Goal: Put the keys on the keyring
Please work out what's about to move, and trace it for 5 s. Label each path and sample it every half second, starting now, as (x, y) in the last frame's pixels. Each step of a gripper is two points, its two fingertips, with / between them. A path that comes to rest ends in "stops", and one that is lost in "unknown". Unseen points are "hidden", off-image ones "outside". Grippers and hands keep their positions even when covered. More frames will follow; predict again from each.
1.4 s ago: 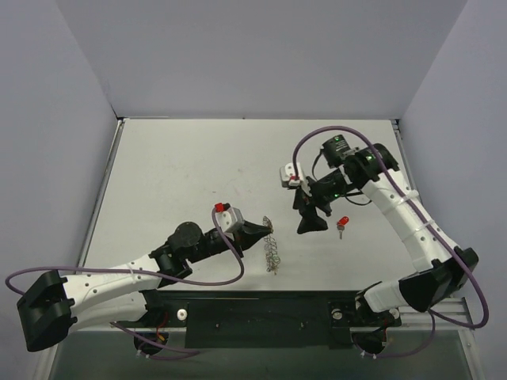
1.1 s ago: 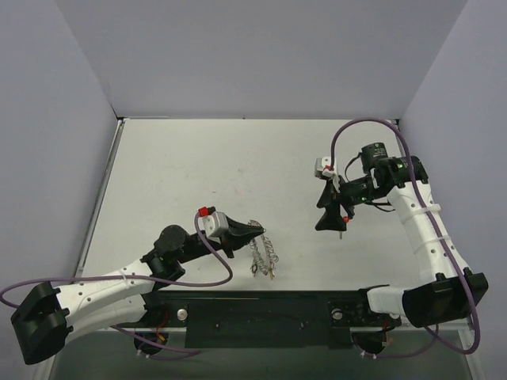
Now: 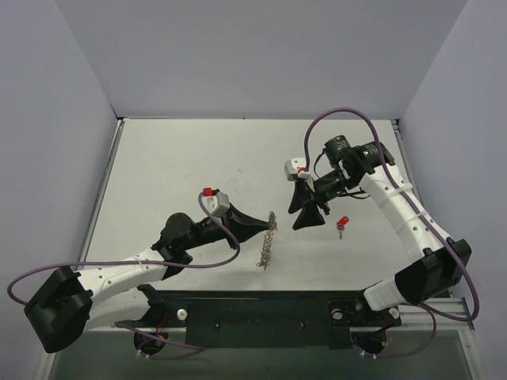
large metal keyring with small rings: (269, 240) (272, 242) (276, 244) (278, 241) (274, 243) (274, 245) (275, 243) (275, 242) (270, 242) (261, 242) (253, 245)
robot's left gripper: (268, 225)/(268, 225) (274, 222)/(274, 222) (277, 221)/(277, 221) (277, 222)/(277, 222) (273, 217)/(275, 221) (270, 219)/(273, 225) (274, 223)/(276, 227) (275, 225)/(275, 225) (270, 222)/(270, 222) (256, 223)/(256, 223) (251, 227)/(251, 227)
robot's right gripper: (293, 228)/(288, 213) (282, 233)/(278, 223) (279, 230)/(277, 225) (279, 228)/(278, 226) (278, 229)/(277, 227) (278, 229)/(277, 227) (278, 229)/(277, 227) (278, 229)/(278, 227) (302, 216)/(303, 198) (338, 208)/(353, 206) (341, 228)/(350, 222)

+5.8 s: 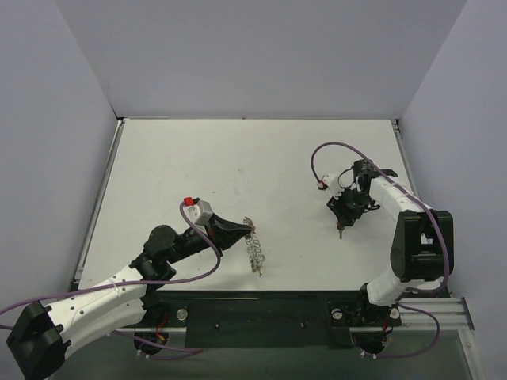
large metal keyring with small rings: (253, 245) (253, 246) (252, 246) (252, 246) (251, 246) (251, 246) (251, 246) (251, 246) (257, 243) (268, 238) (264, 232)
key with red tag: (342, 226) (342, 226) (342, 226) (342, 226) (342, 226) (342, 226) (339, 224) (327, 214) (322, 220) (313, 222) (291, 221)
robot's left gripper: (250, 228)/(250, 228) (250, 228)/(250, 228) (249, 228)/(249, 228) (248, 229)/(248, 229) (248, 229)/(248, 229) (248, 229)/(248, 229) (247, 229)/(247, 229) (247, 231)/(247, 231) (255, 226)/(255, 226) (266, 223)/(266, 223) (268, 213)/(268, 213)
robot's right gripper: (341, 225)/(346, 218) (338, 225)/(341, 220) (338, 226)/(340, 221) (338, 226)/(339, 222) (338, 226)/(339, 223) (338, 226)/(339, 224) (339, 226)/(339, 224) (334, 212)/(335, 210) (324, 212)/(324, 209) (317, 212)/(316, 210) (306, 227)/(305, 224)

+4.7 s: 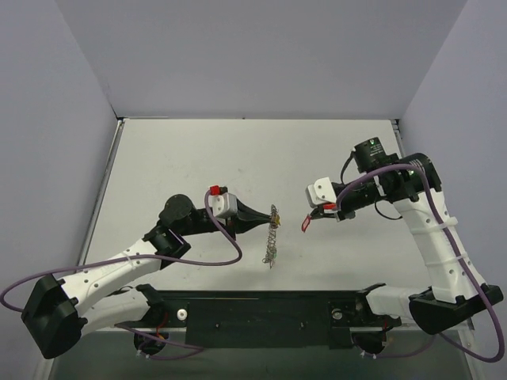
large metal keyring with small rings: (273, 235) (259, 230) stops
key with red tag: (308, 221) (280, 221) (275, 221) (272, 221) (272, 221) (272, 221) (270, 220) (269, 218) stops
robot's left gripper: (270, 218)/(270, 218) (262, 213)/(262, 213) (262, 220)/(262, 220) (262, 218)/(262, 218) (263, 218)/(263, 218) (262, 217)/(262, 217) (261, 215)/(261, 215) stops
robot's right gripper: (311, 218)/(310, 215) (289, 227)/(289, 224) (278, 221)/(278, 218) (273, 220)/(274, 217) (271, 218)/(272, 215) (272, 219)/(272, 216) (270, 218)/(270, 215) stops

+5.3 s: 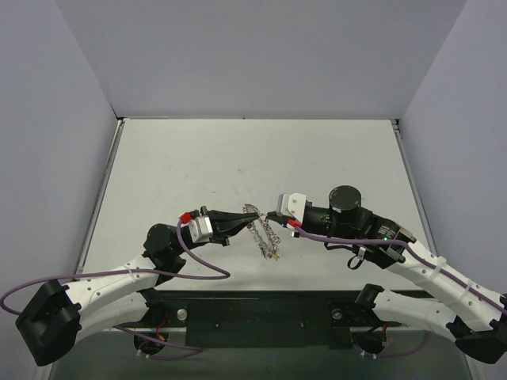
robot's left gripper: (258, 215)/(258, 215) (258, 215)/(258, 215) (258, 217)/(258, 217) (259, 218)/(259, 218) (260, 219)/(260, 219) (262, 221)/(262, 221) (263, 222)/(263, 222) stops

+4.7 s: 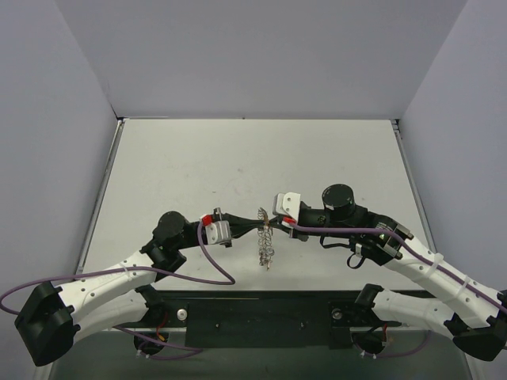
key with red tag: (269, 225) (269, 226) (273, 222) (278, 216) (280, 213) (275, 218) (272, 220) stops
robot's right gripper: (268, 224)/(269, 221) (267, 223)/(267, 220) (275, 224)/(276, 221) (275, 223)/(275, 220) (282, 208)/(283, 205) (276, 218)/(276, 215) (272, 216)/(273, 213) stops

